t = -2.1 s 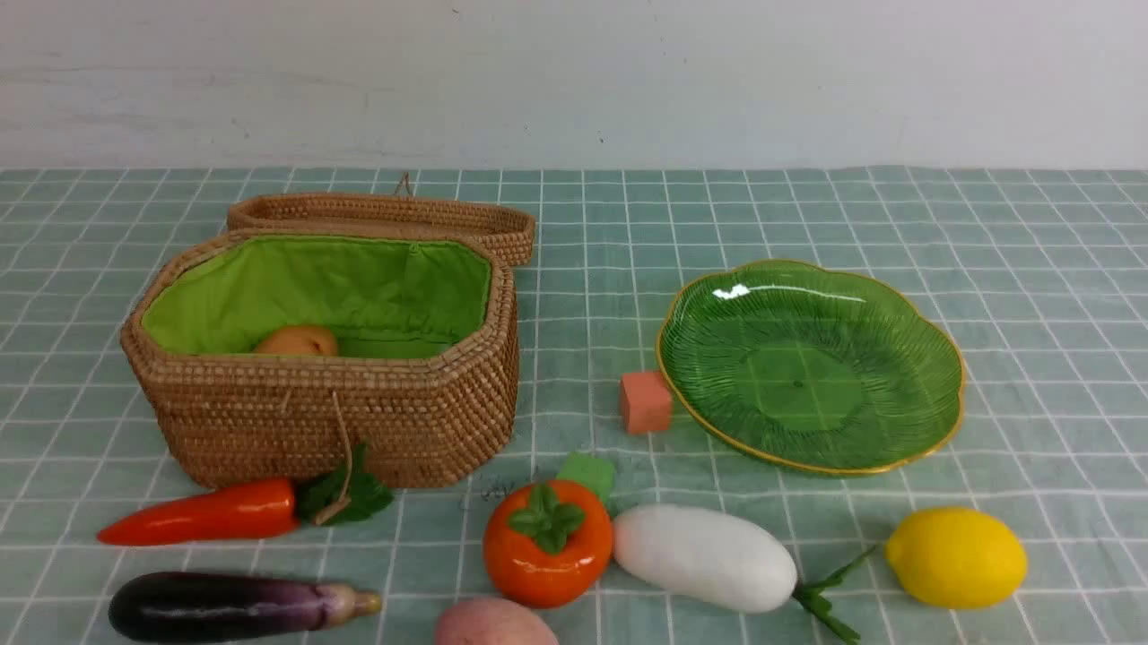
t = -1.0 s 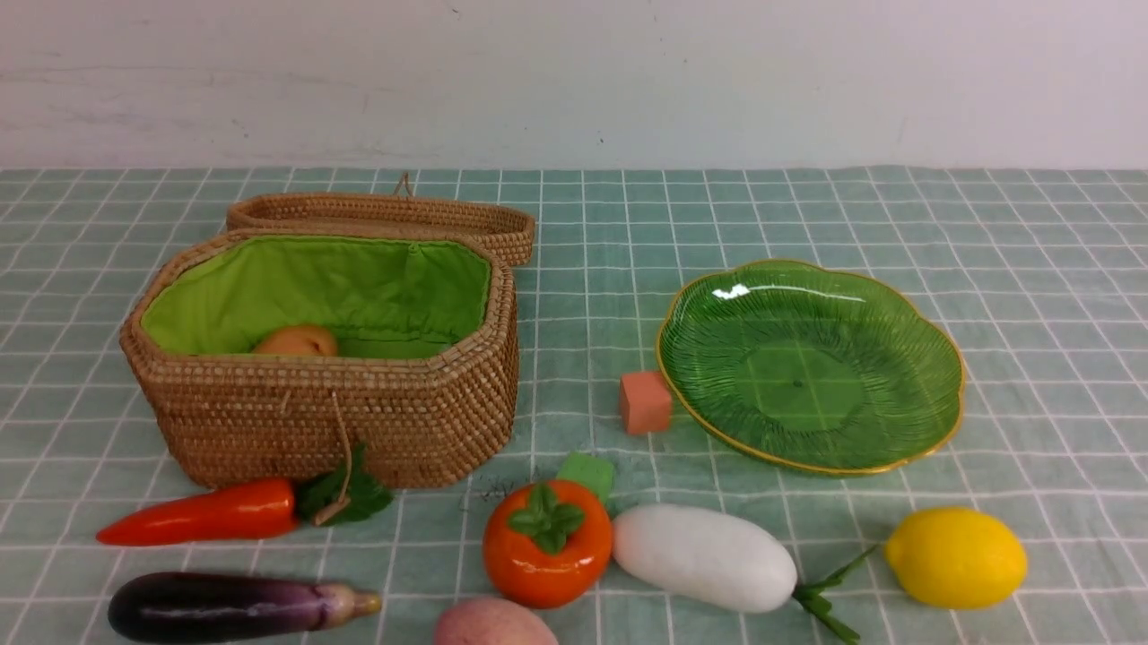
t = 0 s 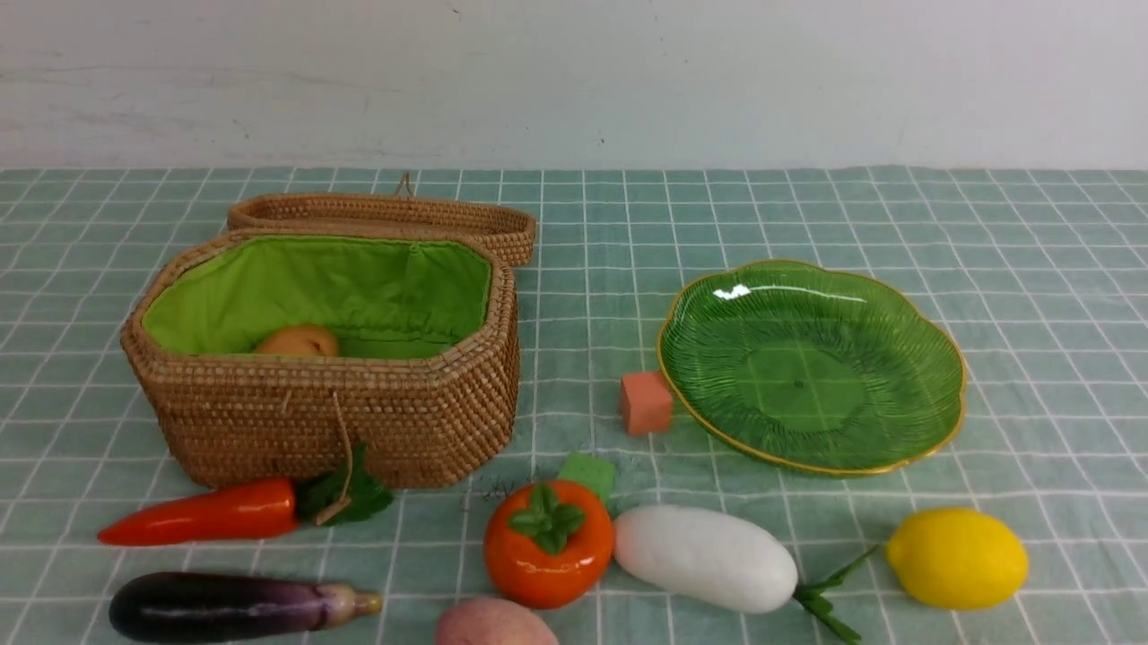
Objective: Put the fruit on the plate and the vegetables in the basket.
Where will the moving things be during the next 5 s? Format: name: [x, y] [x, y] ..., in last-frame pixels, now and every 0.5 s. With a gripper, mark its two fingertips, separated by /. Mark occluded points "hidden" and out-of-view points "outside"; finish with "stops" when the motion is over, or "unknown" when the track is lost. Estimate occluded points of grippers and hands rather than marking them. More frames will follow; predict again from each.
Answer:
purple eggplant: [240, 607] [240, 607] [240, 607] [240, 607] [191, 537] [161, 420] [194, 240] hidden hidden hidden hidden
robot's left gripper: outside outside [133, 539]/[167, 580] [237, 509]/[263, 607] [259, 600]/outside [101, 367]/[124, 429] [334, 208]/[347, 258] [352, 238]/[388, 319] [269, 192]/[313, 265] [94, 425]/[138, 471] [191, 465]/[225, 546]

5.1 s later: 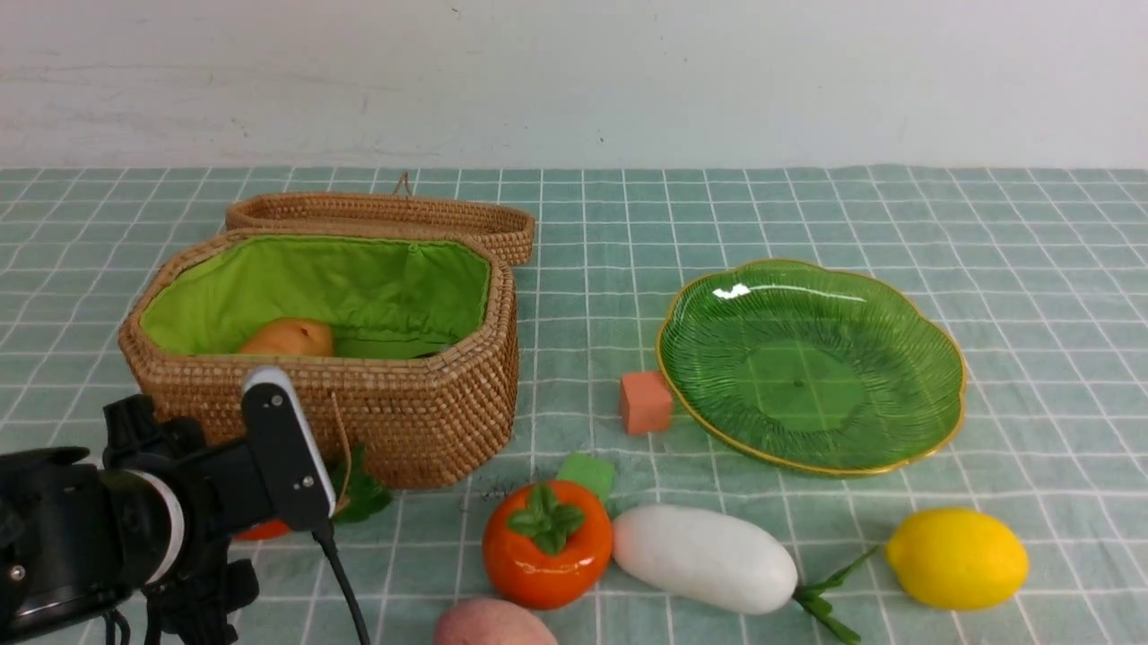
orange carrot with green leaves: [244, 507] [244, 507] [244, 509] [237, 512] [181, 448] [103, 308] [237, 212] [364, 217] [386, 247] [392, 299] [393, 301]
robot's left gripper: [202, 469]/[234, 557] [196, 484]/[232, 560] [207, 481]/[240, 555] [225, 486]/[248, 543] [170, 437]/[201, 480] [52, 306]/[107, 350] [179, 213]/[215, 260] [354, 204]/[380, 248] [355, 230]/[384, 269] [336, 228]/[394, 299] [69, 282]/[95, 313]

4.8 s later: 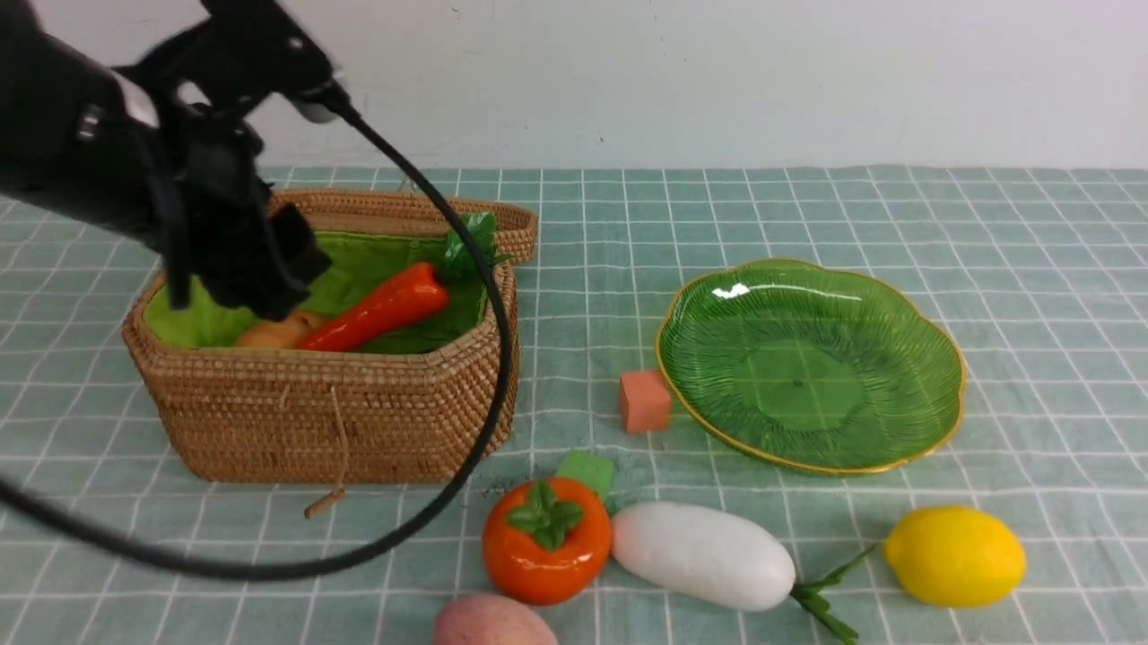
robot's left gripper: [266, 210]/[318, 270] outside outside outside outside outside stops
robot's right gripper: outside outside outside outside outside outside outside outside outside outside [1132, 322]/outside

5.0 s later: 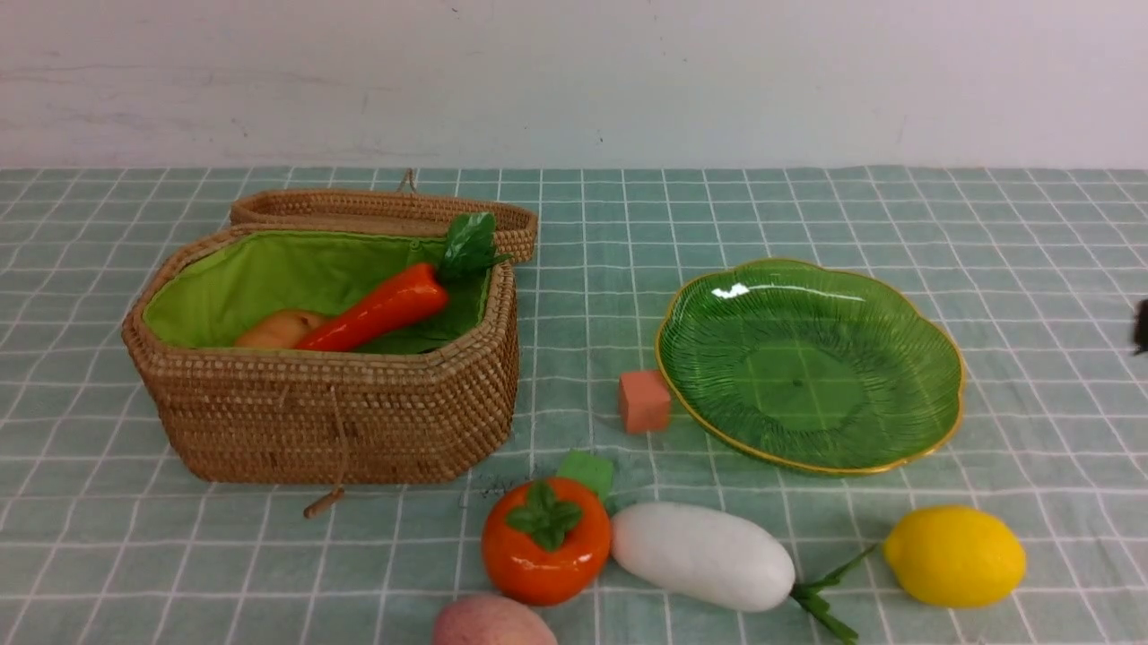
pink peach: [493, 641] [493, 641] [493, 641] [493, 641] [459, 507] [417, 338] [567, 179] [733, 249] [792, 347] [797, 352] [792, 340]
robot's right gripper: [1132, 322]/outside [564, 509]/[624, 451] [411, 636]/[506, 556] outside/[507, 622] outside/[453, 624] [313, 410]/[407, 366] [578, 111]/[661, 106] [699, 273]/[770, 258] [755, 325]/[836, 319] [865, 231]/[969, 237] [962, 438]/[1066, 517]

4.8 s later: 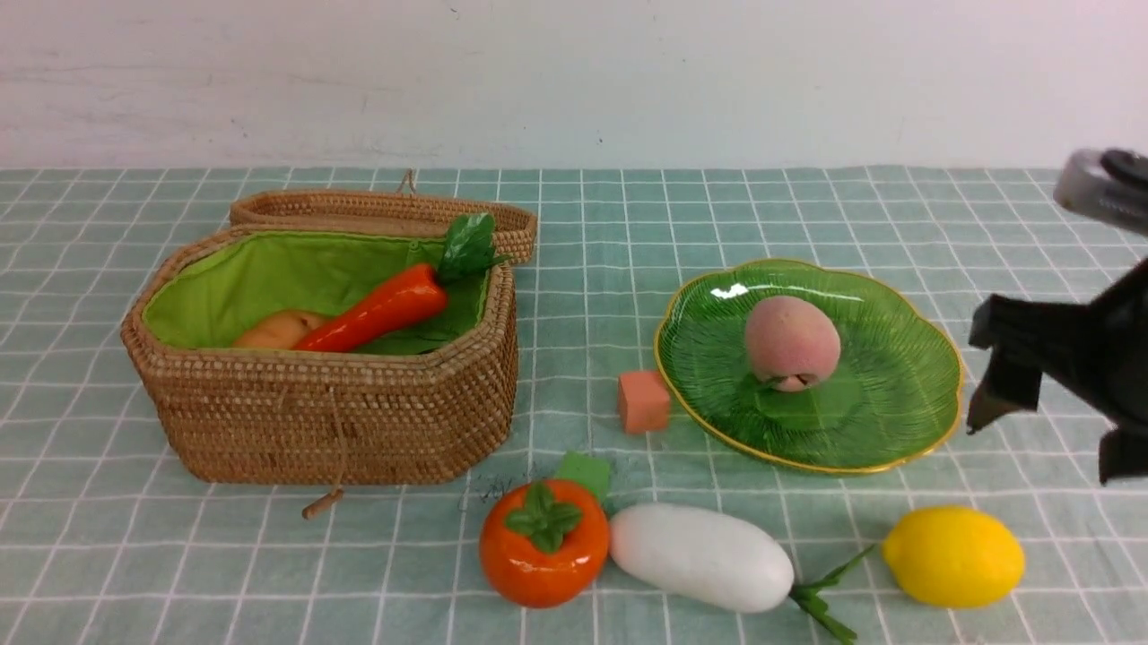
pink peach: [791, 342] [793, 336] [793, 330] [790, 326] [789, 323] [787, 322] [775, 321] [756, 320] [739, 319] [735, 319] hidden
yellow lemon: [954, 557] [954, 557] [963, 531] [986, 467] [960, 386] [918, 348] [876, 348] [844, 347] [829, 346] hidden [829, 346]
white radish with green leaves: [712, 559] [712, 559] [712, 559] [712, 559] [712, 559] [712, 559] [712, 559] [712, 559] [712, 559] [720, 553] [688, 445]
robot's right gripper: [969, 413]/[1092, 453] [940, 470]/[1006, 560] [935, 513]/[986, 597] [944, 501]/[1005, 576] [931, 335]/[1009, 382] [876, 320]/[952, 327] [872, 324]/[964, 338] [844, 321]/[913, 274] [748, 550]/[786, 486] [694, 567]/[729, 510] [699, 591]/[728, 544]

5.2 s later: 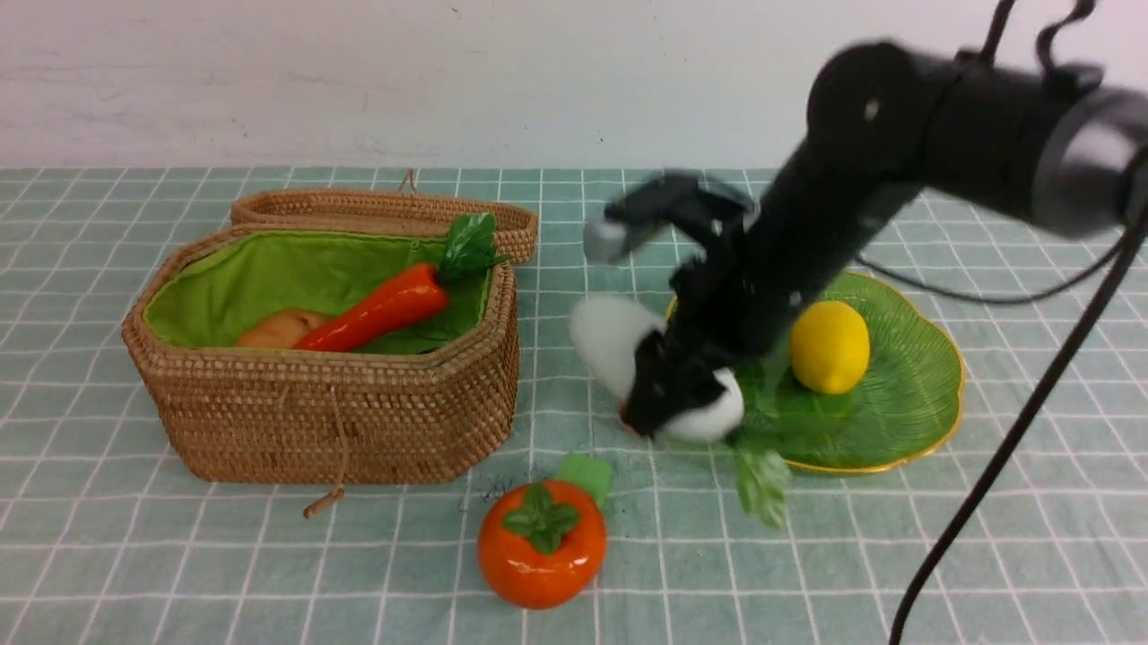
yellow lemon: [829, 346] [829, 346] [829, 346] [829, 346] [829, 346] [829, 346] [829, 346] [829, 346] [839, 340] [861, 331] [868, 324]
white radish with green leaves: [664, 374] [343, 122] [333, 252] [292, 341] [283, 358] stops
orange persimmon: [542, 543] [542, 543] [542, 543] [542, 543] [542, 543] [533, 544] [546, 535] [678, 414] [786, 363] [808, 379] [828, 390]
robot's right gripper: [643, 452]/[678, 411] [299, 176]/[353, 141] [308, 223]/[373, 188] [368, 209]/[446, 161] [540, 495]/[622, 477] [540, 541]/[608, 533] [510, 543]/[566, 542] [655, 364]/[707, 372] [774, 352]/[834, 369] [814, 321]/[889, 331] outside

